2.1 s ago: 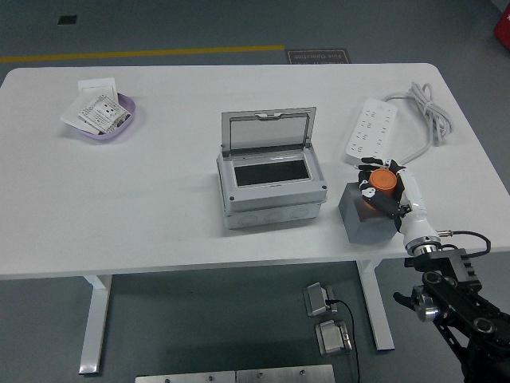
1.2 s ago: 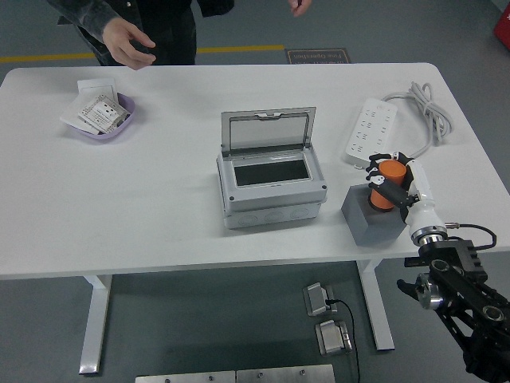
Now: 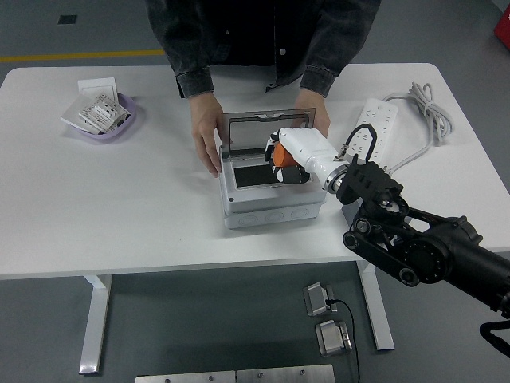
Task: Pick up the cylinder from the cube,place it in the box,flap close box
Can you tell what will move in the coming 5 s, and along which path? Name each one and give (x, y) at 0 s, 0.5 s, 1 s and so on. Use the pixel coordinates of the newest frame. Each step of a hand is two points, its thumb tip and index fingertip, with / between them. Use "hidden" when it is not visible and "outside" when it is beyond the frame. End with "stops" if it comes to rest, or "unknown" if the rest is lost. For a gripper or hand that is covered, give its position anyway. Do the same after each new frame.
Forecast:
orange cylinder: (288, 158) (269, 162) (273, 154) (273, 168) (259, 183) (252, 179) stops
transparent hinged box lid: (268, 132) (268, 132) (268, 132) (268, 132) (268, 132) (268, 132) (268, 132) (268, 135) (268, 149) (271, 169) (271, 169)
white and black robot hand: (277, 172)/(271, 138) (256, 176)/(247, 145) (254, 167)/(248, 138) (245, 161)/(247, 144) (246, 154)/(257, 131) (246, 115)/(258, 93) (244, 99)/(257, 81) (253, 117)/(267, 103) (252, 144)/(265, 129) (251, 176)/(263, 159) (283, 165)/(295, 150)

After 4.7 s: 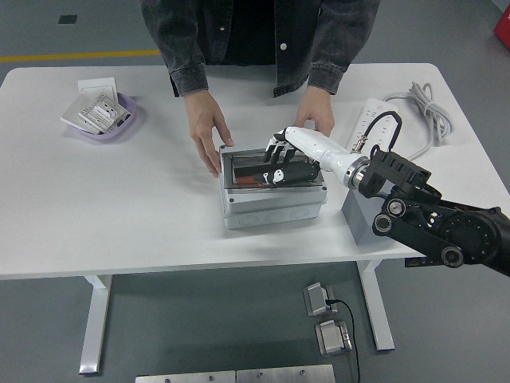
white and black robot hand: (254, 176)/(265, 160) (303, 157)/(316, 143) (389, 143)/(370, 124) (430, 113)/(408, 123) (429, 113)/(407, 120) (429, 113)/(405, 119) (430, 114)/(406, 120) (425, 115)/(403, 121) (412, 115)/(390, 122) (415, 112)/(389, 119) (431, 97)/(393, 104)
human hand on the left: (231, 144)/(220, 170) (223, 132)/(210, 159) (70, 13)/(76, 21) outside outside outside outside outside outside outside outside
human hand on the right: (296, 133)/(318, 152) (294, 131)/(321, 149) (92, 18)/(100, 25) outside outside outside outside outside outside outside outside

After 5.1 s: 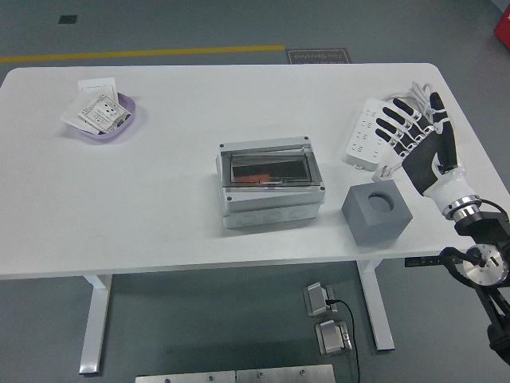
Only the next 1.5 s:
white and black robot hand: (434, 93)/(394, 101) (484, 88)/(440, 95) (507, 110)/(463, 91) (508, 78)/(464, 77)

